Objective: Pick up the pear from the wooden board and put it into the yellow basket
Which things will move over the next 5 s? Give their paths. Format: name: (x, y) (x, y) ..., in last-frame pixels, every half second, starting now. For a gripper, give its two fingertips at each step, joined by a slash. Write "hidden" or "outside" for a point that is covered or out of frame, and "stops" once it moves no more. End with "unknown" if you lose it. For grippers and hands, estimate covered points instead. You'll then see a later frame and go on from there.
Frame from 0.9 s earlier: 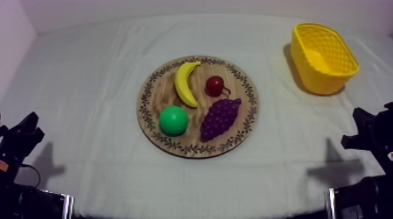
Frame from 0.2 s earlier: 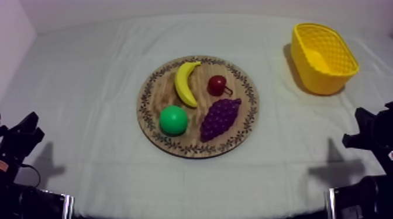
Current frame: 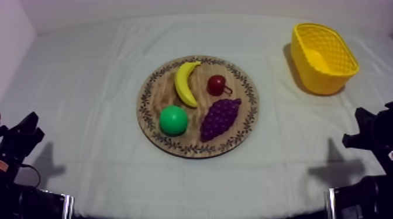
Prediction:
robot's right gripper: (363, 110)/(363, 110) (363, 110)/(363, 110) (361, 106)/(361, 106) (366, 64)/(366, 64) (341, 16)/(342, 16) (275, 39)/(275, 39) (214, 70)/(227, 65) (177, 94)/(216, 81) (161, 111)/(200, 97) (160, 121)/(197, 107) (161, 126)/(193, 113)

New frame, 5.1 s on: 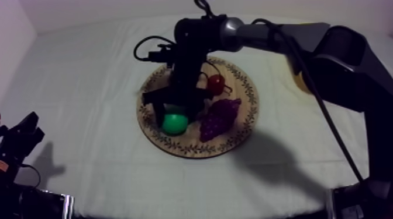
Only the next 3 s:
green round toy pear: (174, 121) (217, 73) (261, 58) (307, 64) (320, 63) (311, 58) (306, 54)
robot's right gripper: (163, 123)/(191, 112) (189, 88)/(215, 80) (285, 21)/(308, 22) (328, 35)/(350, 40) (332, 37)/(360, 43) (354, 62)/(362, 62) (355, 118)/(357, 118)

